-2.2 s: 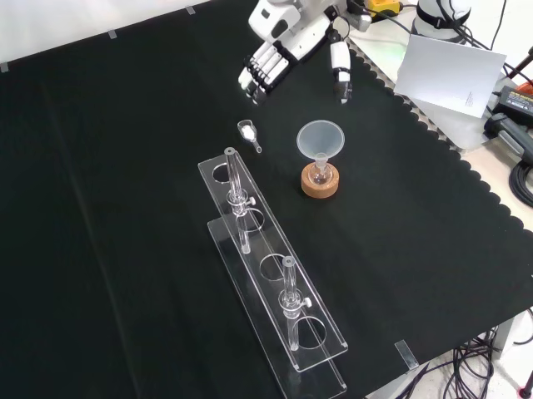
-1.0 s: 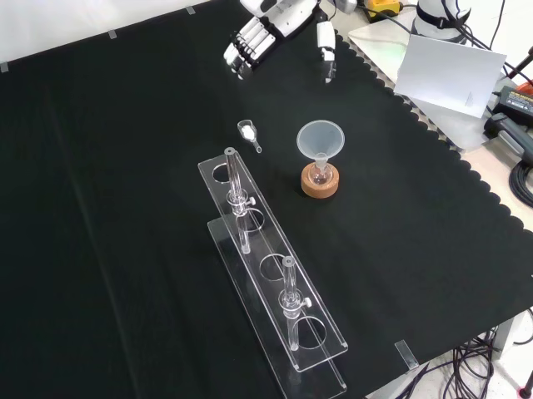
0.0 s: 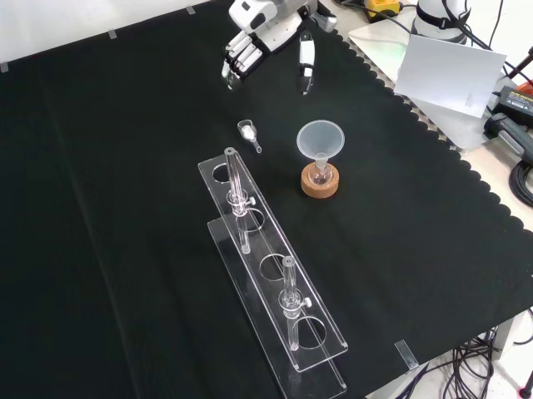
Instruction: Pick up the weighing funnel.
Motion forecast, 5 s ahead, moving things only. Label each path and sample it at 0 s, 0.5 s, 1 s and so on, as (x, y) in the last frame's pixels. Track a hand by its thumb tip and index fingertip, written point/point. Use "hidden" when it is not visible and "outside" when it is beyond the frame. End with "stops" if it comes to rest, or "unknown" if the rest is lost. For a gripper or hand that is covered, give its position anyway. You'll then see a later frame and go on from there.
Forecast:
white five-fingered robot hand: (304, 93)/(232, 89) (284, 99)/(217, 103) (265, 105)/(204, 111) (267, 113)/(210, 118) (268, 121)/(213, 126) (270, 125)/(219, 132) (270, 128)/(223, 137) (265, 127)/(220, 135) (263, 129)/(218, 136) (261, 130)/(217, 137) (259, 132)/(216, 138)

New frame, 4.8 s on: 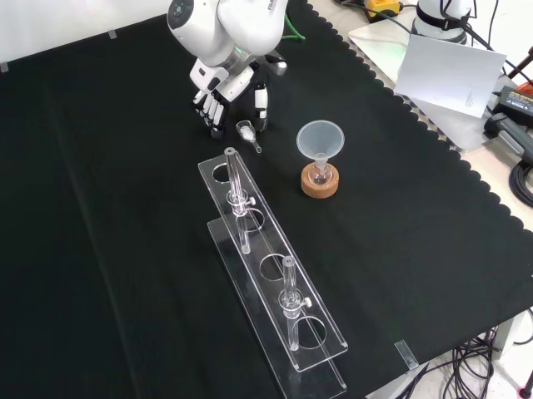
glass weighing funnel with white powder: (247, 134) (247, 135) (247, 135) (248, 135) (254, 132) (256, 131) (256, 130) (254, 128) (252, 125) (246, 116) (240, 106)
white five-fingered robot hand: (260, 131)/(217, 137) (259, 134)/(216, 139) (261, 133)/(217, 139) (265, 133)/(220, 138) (269, 131)/(237, 132) (270, 129)/(245, 130) (269, 128)/(243, 129) (267, 126)/(241, 127) (265, 122)/(239, 122) (259, 114)/(233, 113) (253, 104)/(227, 103)

